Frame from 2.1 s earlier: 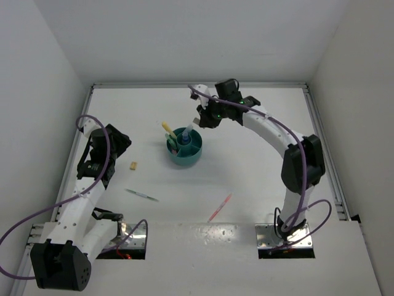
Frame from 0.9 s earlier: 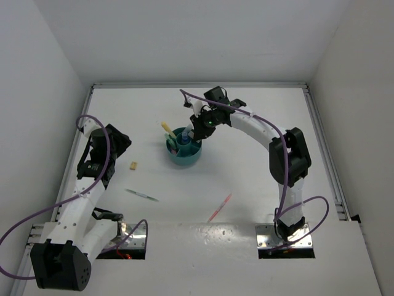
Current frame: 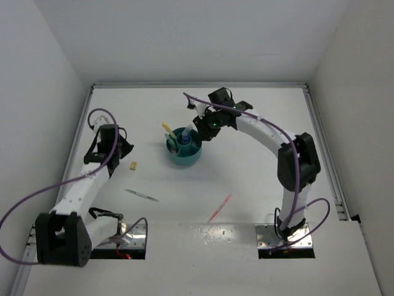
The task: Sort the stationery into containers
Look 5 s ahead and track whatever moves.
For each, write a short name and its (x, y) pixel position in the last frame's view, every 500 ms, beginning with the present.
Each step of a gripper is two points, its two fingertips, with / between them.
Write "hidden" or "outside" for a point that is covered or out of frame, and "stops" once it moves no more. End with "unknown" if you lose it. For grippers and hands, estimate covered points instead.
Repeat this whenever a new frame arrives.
small tan eraser: (134, 166) (134, 166) (134, 166) (134, 166) (137, 162) (170, 134) (204, 134) (200, 136) (197, 138) (198, 143) (198, 143)
robot's left gripper: (128, 146)/(129, 145) (129, 167)/(139, 162) (126, 164)/(137, 160) (128, 165)/(138, 163) (133, 160)/(136, 159) (178, 125)/(180, 126) (206, 128)/(209, 128) (201, 131)/(203, 132) (196, 131)/(201, 133) (195, 125)/(203, 128) (167, 104)/(179, 105)
robot's right gripper: (200, 139)/(203, 134) (214, 133)/(219, 125) (216, 134)/(220, 126) (216, 133)/(221, 125) (216, 133)/(221, 125) (228, 127)/(229, 127) (240, 125)/(241, 125) (241, 125)/(242, 125) (241, 125)/(241, 124) (238, 127)/(242, 123) (229, 184)/(226, 178)

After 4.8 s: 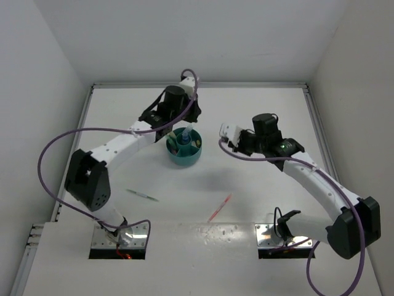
red pen: (220, 208) (220, 208) (220, 208) hidden hidden hidden hidden (173, 152) (178, 151) (182, 154) (183, 155)
robot's left gripper: (201, 111)/(201, 111) (123, 137)/(142, 130) (114, 147)/(129, 138) (114, 147)/(129, 138) (114, 147)/(129, 138) (115, 147)/(129, 139) (115, 147)/(129, 139) (114, 147)/(128, 139) stops
robot's right gripper: (231, 146)/(232, 143) (227, 201)/(222, 196) (221, 209)/(216, 206) (220, 211)/(216, 208) (217, 209)/(217, 209) (177, 156)/(177, 156) (173, 157)/(173, 156) (170, 152)/(170, 151) (176, 147)/(176, 146) (181, 157)/(181, 155) (181, 156)/(180, 148)

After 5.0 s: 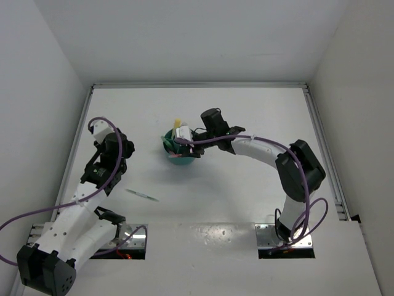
red pen: (183, 155) (182, 155) (181, 155) (181, 155) (181, 155) (181, 155) (181, 155) hidden hidden hidden (169, 150)
green pen: (142, 195) (142, 195) (142, 195) (142, 195) (142, 195) (143, 194) (160, 160) hidden (179, 131) (175, 135) (169, 138)
robot's left gripper: (116, 146)/(125, 141) (127, 148)/(128, 148) (140, 190)/(145, 182) (140, 194)/(145, 185) (138, 198)/(142, 191) (138, 195)/(140, 192) (156, 155)/(156, 155) (170, 136)/(170, 136) (182, 130)/(183, 130) (175, 136)/(175, 136) (171, 144)/(173, 142)
robot's right gripper: (181, 155)/(180, 148) (181, 147)/(182, 135) (192, 144)/(192, 143) (199, 142)/(200, 142) (201, 140)/(202, 139) (203, 138)/(204, 138) (206, 140)/(209, 135) (213, 137)/(214, 137) (218, 135)/(218, 134) (226, 128)/(227, 128) (227, 127)/(227, 126)

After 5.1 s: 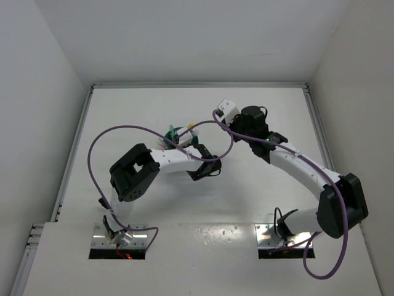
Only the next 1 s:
red pen: (169, 150) (167, 141) hidden
robot's left gripper: (168, 145)/(172, 143) (163, 144)/(174, 138) (149, 139)/(172, 128)
robot's right gripper: (227, 127)/(227, 126) (226, 127)/(227, 127) (217, 138)/(232, 122)

